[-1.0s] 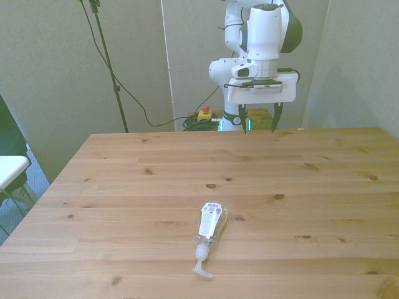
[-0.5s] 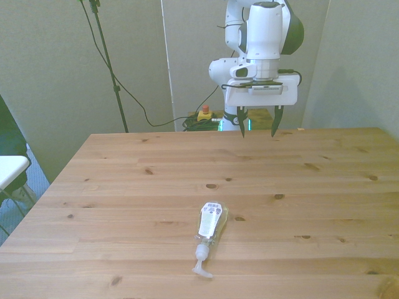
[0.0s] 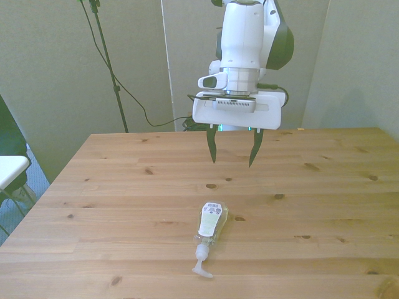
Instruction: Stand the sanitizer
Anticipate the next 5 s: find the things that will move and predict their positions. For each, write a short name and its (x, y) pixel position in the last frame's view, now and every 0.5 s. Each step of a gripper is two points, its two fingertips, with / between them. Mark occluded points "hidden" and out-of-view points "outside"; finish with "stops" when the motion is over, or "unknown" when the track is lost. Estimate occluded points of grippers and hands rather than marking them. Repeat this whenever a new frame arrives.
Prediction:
clear sanitizer pump bottle: (209, 234) (209, 234) (209, 234) (209, 234) (209, 234) (209, 234) (216, 233) (227, 223) (228, 202) (229, 207) (230, 212)
robot gripper: (214, 164)/(249, 168) (193, 212)/(233, 221) (189, 247)/(229, 260) (188, 254)/(226, 267) (190, 255)/(221, 266) (195, 256)/(212, 262) (199, 250)/(213, 255) (202, 226)/(219, 231) (206, 196)/(221, 200) (210, 200)/(224, 205) (213, 203)/(227, 210)

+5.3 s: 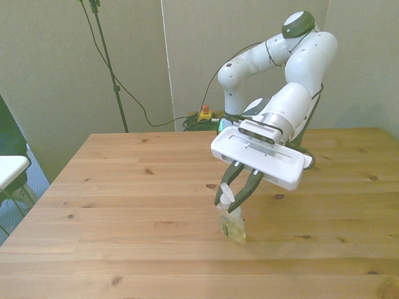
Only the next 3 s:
clear sanitizer pump bottle: (230, 216) (228, 212) (228, 210) (230, 207) stops
robot gripper: (216, 206)/(229, 213) (211, 202)/(233, 215) (214, 199)/(247, 217) (222, 183)/(261, 196) (237, 172)/(276, 179) (257, 170)/(295, 173) (277, 169)/(313, 168)

